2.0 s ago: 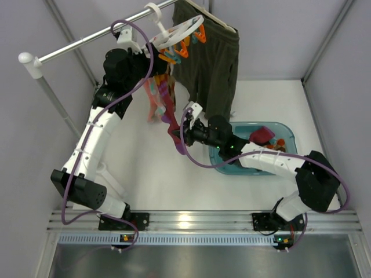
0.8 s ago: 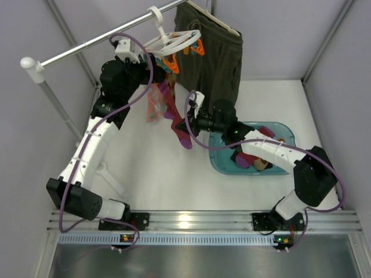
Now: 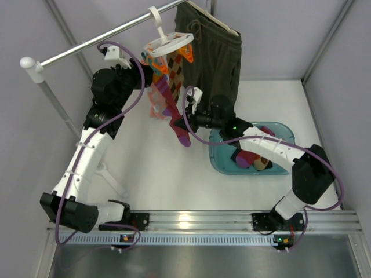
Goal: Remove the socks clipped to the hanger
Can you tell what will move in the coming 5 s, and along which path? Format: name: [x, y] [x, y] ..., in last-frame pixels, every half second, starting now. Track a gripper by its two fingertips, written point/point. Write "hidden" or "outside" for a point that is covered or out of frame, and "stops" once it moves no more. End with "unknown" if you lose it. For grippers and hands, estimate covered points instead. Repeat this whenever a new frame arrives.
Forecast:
maroon and purple sock: [172, 109] [172, 109] [173, 109] [173, 108] [172, 108] [174, 112] [207, 127] [247, 139] [238, 149] stops
robot's left gripper: [144, 67]/[153, 66] [146, 66]/[154, 65] [148, 66]/[158, 66] [146, 65]/[156, 66] [151, 64]/[160, 64] [155, 59]/[158, 59] [151, 64]/[163, 64] [131, 90]/[148, 87] [111, 118]/[131, 110] [103, 121]/[124, 115] [106, 122]/[127, 118]
robot's right gripper: [173, 123]/[173, 123] [171, 126]/[171, 126] [172, 125]/[172, 125] [175, 122]/[175, 122] [174, 124]/[174, 124] [175, 127]/[175, 127] [205, 124]/[206, 124] [245, 125]/[246, 125] [232, 136]/[250, 135] [175, 119]/[188, 108] [143, 100]/[152, 95]

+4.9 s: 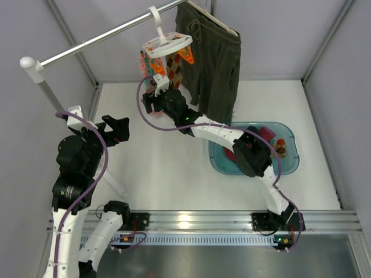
white clip hanger: [167, 46] [168, 46] [169, 45] [170, 41] [170, 38] [170, 34] [169, 35] [167, 42] stops
pink patterned sock: [153, 88] [159, 93] [165, 94] [166, 99] [165, 102] [163, 101] [164, 106] [201, 122] [241, 137] [245, 154] [244, 153]
pink sock with blue lettering: [159, 87] [159, 89] [153, 91] [154, 93] [157, 94] [157, 93] [157, 94] [155, 94] [150, 78] [154, 83] [152, 85]
brown argyle sock: [173, 78] [175, 77] [170, 78] [171, 79] [176, 78] [174, 79] [171, 79] [169, 83] [166, 73] [171, 76] [168, 79]
robot's left gripper: [106, 122]/[127, 118] [115, 115]/[135, 109] [122, 79]/[140, 73] [132, 76]/[145, 71] [138, 68]/[151, 63] [143, 63]/[154, 58] [148, 58]/[151, 56] [144, 65]/[155, 60] [136, 96]/[152, 89] [121, 114]/[138, 105] [138, 95]/[155, 92]
robot's right gripper: [142, 101]/[154, 93] [164, 107]/[165, 107] [171, 106]/[171, 106] [168, 113]/[169, 113] [167, 115]/[167, 115] [165, 115]/[165, 115] [164, 117]/[164, 117] [201, 127]/[201, 127] [240, 130]/[241, 130] [226, 132]/[246, 130] [207, 148]/[215, 134]

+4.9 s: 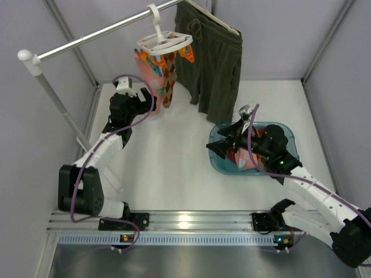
white clip hanger: [165, 44] [164, 44] [168, 42] [175, 37] [173, 36] [169, 40] [165, 43] [164, 43] [164, 43] [165, 42] [167, 43]
pink sock with blue lettering: [153, 86] [150, 84] [160, 96] [176, 99] [175, 101] [159, 98] [152, 97] [151, 99] [149, 97] [152, 97] [168, 95]
brown argyle sock: [169, 79] [165, 78] [151, 91] [179, 92] [184, 88] [158, 85] [144, 82] [143, 83] [142, 82] [143, 83] [157, 82]
robot's left gripper: [138, 100]/[155, 97] [150, 77]/[152, 77] [161, 93]/[161, 93] [184, 106]/[184, 106] [179, 106]/[179, 106] [159, 99]/[159, 99] [154, 96]/[154, 96] [154, 98]/[154, 98] [149, 97]/[149, 97] [152, 100]/[152, 100] [140, 105]/[158, 95]
robot's right gripper: [207, 144]/[217, 131] [202, 156]/[208, 141] [204, 148]/[214, 135] [225, 104]/[245, 96] [177, 92]/[194, 79] [192, 94]/[212, 81] [184, 118]/[198, 106] [156, 125]/[171, 112] [150, 113]/[152, 111] [159, 111]/[159, 111] [175, 109]/[175, 109]

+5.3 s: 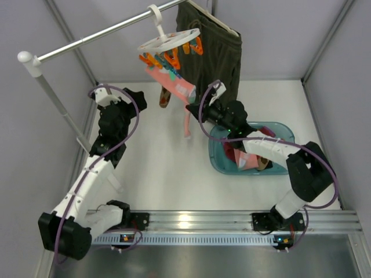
white clip hanger: [169, 43] [170, 42] [169, 42] [172, 40] [173, 38] [175, 38] [173, 39] stops
pink sock with blue lettering: [179, 94] [175, 104] [149, 126] [160, 125] [168, 123] [169, 123] [168, 121] [167, 119] [166, 119] [167, 123] [171, 135]
brown argyle sock: [166, 82] [173, 89] [145, 94] [150, 94] [152, 91] [156, 92] [152, 95] [148, 96] [148, 96] [147, 96] [146, 93]
robot's left gripper: [126, 102]/[142, 93] [130, 88]/[146, 80] [106, 109]/[122, 97] [118, 108]/[136, 99] [126, 86]/[137, 78] [137, 78]/[146, 71] [137, 76]/[145, 70] [131, 83]/[139, 77] [132, 80]/[140, 75] [137, 76]/[147, 70] [141, 65]/[145, 64]
robot's right gripper: [186, 106]/[186, 106] [179, 118]/[179, 118] [152, 141]/[152, 140] [181, 140]/[181, 140] [176, 139]/[177, 139] [175, 139]/[175, 139] [173, 138]/[173, 138] [173, 133]/[173, 133] [172, 133]/[172, 133] [171, 135]/[171, 135] [171, 138]/[171, 138]

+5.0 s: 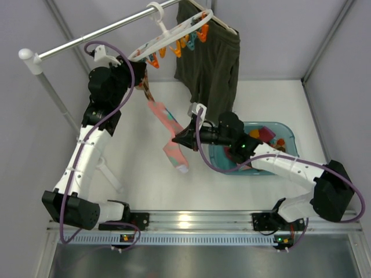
white clip hanger: [170, 38] [167, 40] stops
pink sock with blue lettering: [171, 136] [210, 154] [245, 150] [247, 150] [248, 150] stops
brown argyle sock: [146, 93] [144, 86] [145, 75] [162, 74] [142, 71] [144, 72] [155, 73] [156, 72] [143, 72] [134, 83] [147, 94]
robot's left gripper: [141, 65]/[145, 64] [135, 85]/[151, 77] [123, 105]/[139, 98] [132, 120]/[149, 113] [148, 98]/[164, 95] [133, 93]/[152, 89] [130, 88]/[150, 85] [149, 76]/[160, 76] [149, 72]/[149, 72] [125, 90]/[125, 90] [148, 109]/[148, 109]
robot's right gripper: [172, 139]/[172, 139] [221, 125]/[221, 125] [245, 153]/[245, 153] [249, 126]/[267, 131] [230, 139]/[244, 132] [223, 141]/[234, 132] [219, 142]/[230, 133] [219, 142]/[229, 134] [217, 142]/[228, 134] [220, 142]/[231, 133] [225, 123]/[238, 112]

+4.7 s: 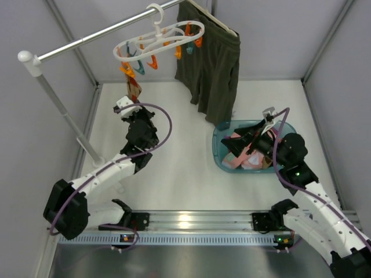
white clip hanger: [159, 42] [169, 42] [169, 41] [168, 42] [166, 42] [163, 41] [163, 42] [162, 42] [162, 41] [170, 37] [175, 34]
brown argyle sock: [133, 91] [159, 97] [162, 96] [161, 94] [161, 94] [166, 104] [167, 106] [166, 108] [162, 111] [160, 111] [164, 107]
robot's left gripper: [136, 100]/[136, 100] [170, 112]/[170, 112] [174, 110]/[174, 110] [174, 107]/[174, 107] [174, 105]/[174, 105] [150, 121]/[172, 113] [126, 100]/[147, 89] [116, 92]/[137, 80] [123, 76]/[144, 66] [118, 72]/[137, 64] [123, 69]/[141, 62]
robot's right gripper: [222, 139]/[234, 130] [215, 108]/[227, 98] [199, 127]/[211, 116] [181, 149]/[192, 132] [175, 129]/[176, 127] [180, 126]/[180, 126] [184, 129]/[184, 129] [180, 131]/[180, 131] [174, 135]/[174, 135] [170, 138]/[170, 138] [169, 140]/[169, 140]

